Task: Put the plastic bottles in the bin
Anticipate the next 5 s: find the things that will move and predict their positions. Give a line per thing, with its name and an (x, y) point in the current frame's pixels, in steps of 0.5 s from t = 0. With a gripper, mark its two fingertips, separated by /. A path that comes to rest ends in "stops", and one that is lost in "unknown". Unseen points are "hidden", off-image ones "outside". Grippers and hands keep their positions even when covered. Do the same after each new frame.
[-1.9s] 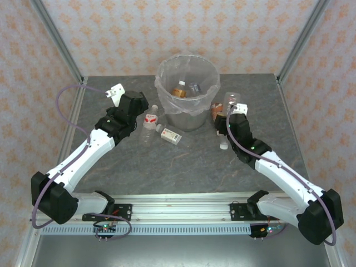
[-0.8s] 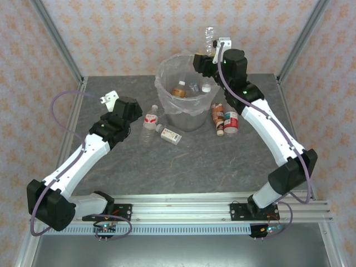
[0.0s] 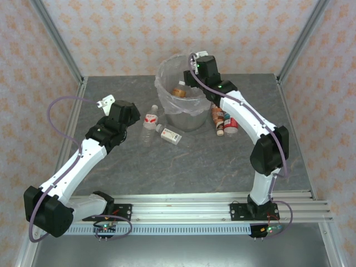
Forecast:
clear unlabeled bottle: (199, 78) hidden hidden hidden hidden (202, 91) stops
robot's left gripper: (110, 119)/(130, 108) (111, 119)/(131, 109) (113, 121)/(133, 111) (118, 124)/(137, 115) (123, 127)/(142, 121) (134, 127)/(152, 124) (140, 126)/(158, 124) (137, 129)/(153, 126) (142, 128)/(154, 127) (142, 128)/(152, 127) (140, 123)/(150, 122)
robot's right gripper: (188, 73)/(202, 71) (189, 82)/(204, 79) (187, 82)/(204, 79) (189, 78)/(208, 75) (194, 80)/(217, 78) (208, 88)/(231, 88) (210, 91)/(233, 91) (210, 92)/(233, 92) (210, 92)/(233, 93) (210, 93)/(233, 93) (209, 95)/(232, 95)

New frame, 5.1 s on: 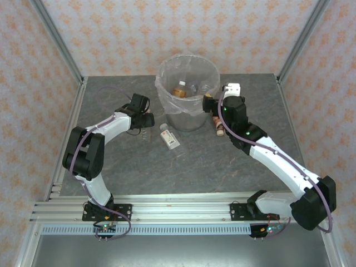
white-capped bottle with red and white label: (145, 120) (142, 113) (140, 105) (138, 96) (151, 78) (170, 62) (182, 64) (191, 76) (191, 84) (190, 88) (189, 91)
robot's left gripper: (140, 122)/(150, 121) (137, 117)/(147, 114) (137, 109)/(147, 106) (136, 100)/(145, 96) (145, 79)/(155, 76) (172, 63)/(181, 61) (182, 68)/(191, 67) (186, 82)/(196, 82) (182, 88)/(198, 89) (184, 78)/(201, 78) (169, 83)/(188, 83)
robot's right gripper: (209, 95)/(232, 96) (208, 99)/(230, 99) (209, 103)/(230, 103) (209, 103)/(230, 103) (210, 105)/(231, 105) (214, 104)/(235, 105) (216, 106)/(238, 107) (216, 106)/(238, 107) (216, 107)/(237, 108) (217, 108)/(238, 110) (224, 114)/(245, 119)

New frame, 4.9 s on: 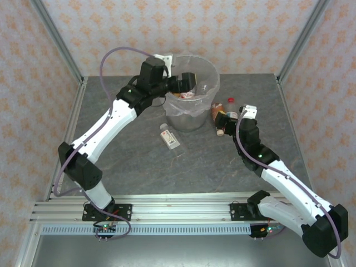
red-capped water bottle: (231, 118) (231, 118) (231, 118) (231, 118) (232, 118) (236, 119) (241, 118) (246, 110) (242, 90) (225, 65) (201, 61)
robot's left gripper: (173, 78)/(193, 77) (141, 96)/(162, 94) (126, 106)/(148, 100) (127, 109)/(148, 104) (137, 109)/(157, 107) (138, 109)/(158, 107) (137, 110)/(158, 108) (137, 111)/(157, 109) (145, 111)/(164, 111) (150, 113)/(169, 114) (150, 114)/(169, 116)
robot's right gripper: (222, 112)/(243, 117) (224, 118)/(244, 125) (232, 116)/(251, 124) (226, 114)/(242, 118) (226, 121)/(238, 124) (227, 124)/(238, 126) (234, 126)/(245, 129) (239, 117)/(249, 120) (232, 97)/(242, 99) (213, 71)/(224, 72) (192, 71)/(203, 70)

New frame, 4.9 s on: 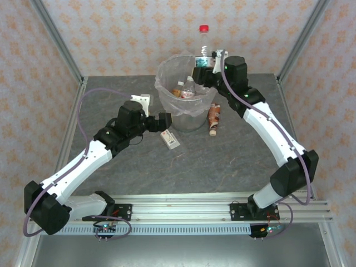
red-capped water bottle: (204, 59) (189, 67) (185, 76) (184, 85) (185, 89) stops
robot's left gripper: (150, 113)/(169, 115) (149, 116)/(169, 116) (148, 140)/(166, 134) (152, 143)/(170, 137) (156, 146)/(174, 140) (164, 145)/(182, 140) (163, 147)/(181, 142) (152, 148)/(171, 145) (153, 146)/(170, 145) (156, 145)/(168, 145) (153, 145)/(166, 144)
robot's right gripper: (195, 70)/(206, 69) (184, 77)/(195, 74) (180, 88)/(192, 83) (180, 91)/(193, 84) (185, 83)/(202, 75) (206, 98)/(226, 95) (217, 107)/(238, 106) stops

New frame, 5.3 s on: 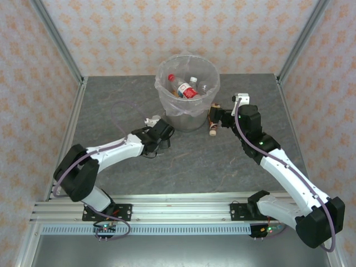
small square bottle with white label: (161, 132) (150, 118) (140, 83) (152, 77) (170, 79) (184, 81) (187, 85) stops
robot's left gripper: (152, 141)/(164, 140) (143, 129)/(156, 125) (133, 102)/(146, 95) (164, 64)/(179, 61) (177, 74)/(191, 72) (166, 78)/(186, 73) (168, 82)/(188, 76) (154, 81)/(174, 74) (143, 87)/(163, 78) (135, 96)/(155, 87) (132, 96)/(152, 87)
robot's right gripper: (214, 107)/(235, 107) (215, 106)/(235, 107) (214, 106)/(235, 106) (217, 102)/(239, 102) (221, 102)/(243, 103) (221, 104)/(242, 106) (222, 110)/(239, 117) (217, 115)/(233, 122) (213, 115)/(229, 121) (209, 113)/(223, 118) (210, 112)/(223, 117)

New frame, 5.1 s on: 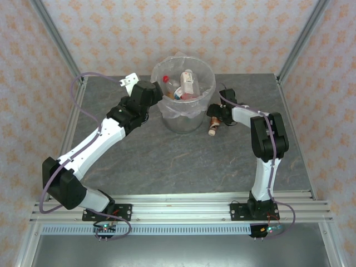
brown coffee bottle: (216, 118) (223, 125) (225, 122) (229, 112) (227, 96) (215, 75) (200, 66) (199, 78) (200, 84) (202, 86) (202, 89)
robot's left gripper: (133, 96)/(153, 86) (133, 97)/(153, 87) (132, 98)/(152, 88) (132, 99)/(152, 89) (132, 99)/(152, 89) (132, 99)/(152, 89) (130, 101)/(150, 91) (130, 101)/(150, 91) stops
robot's right gripper: (211, 113)/(223, 117) (218, 120)/(228, 123) (221, 115)/(231, 118) (225, 104)/(235, 106) (225, 92)/(234, 94) (209, 66)/(218, 65) (192, 59)/(204, 56) (186, 76)/(204, 67) (182, 76)/(198, 67) (181, 73)/(199, 65) (182, 79)/(201, 72)

